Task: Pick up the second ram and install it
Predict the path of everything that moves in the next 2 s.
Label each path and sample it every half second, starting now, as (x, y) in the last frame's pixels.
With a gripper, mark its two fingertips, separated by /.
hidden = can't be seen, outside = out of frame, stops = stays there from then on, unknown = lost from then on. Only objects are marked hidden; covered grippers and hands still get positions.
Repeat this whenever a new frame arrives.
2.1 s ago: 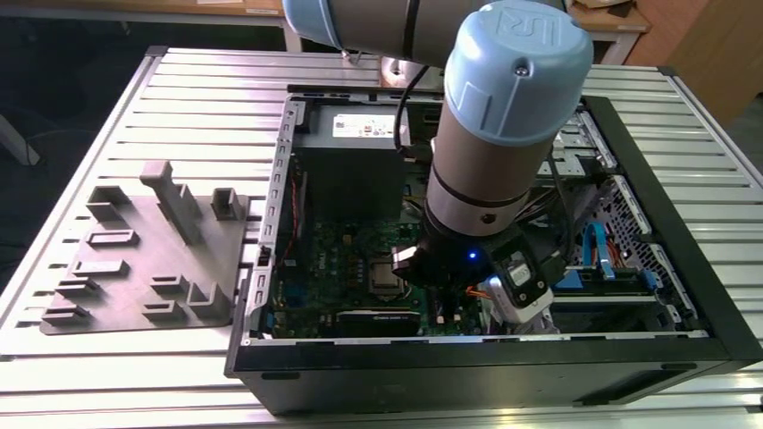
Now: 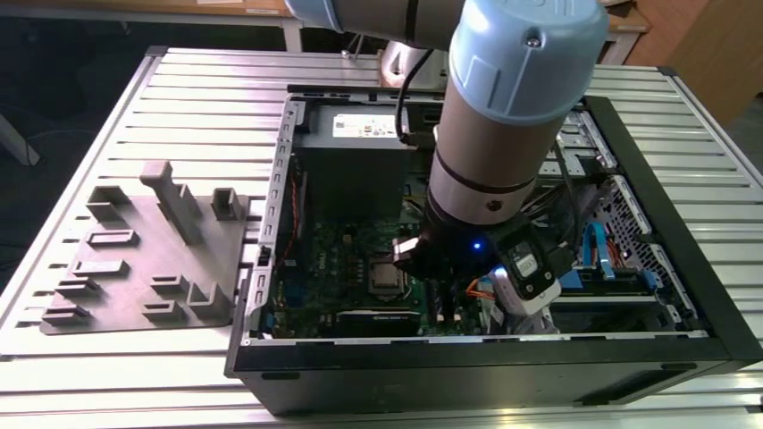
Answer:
gripper: (447, 295)/(447, 295) (446, 289)/(446, 289) (444, 278)/(444, 278) (442, 265)/(442, 265) (442, 262)/(442, 262)

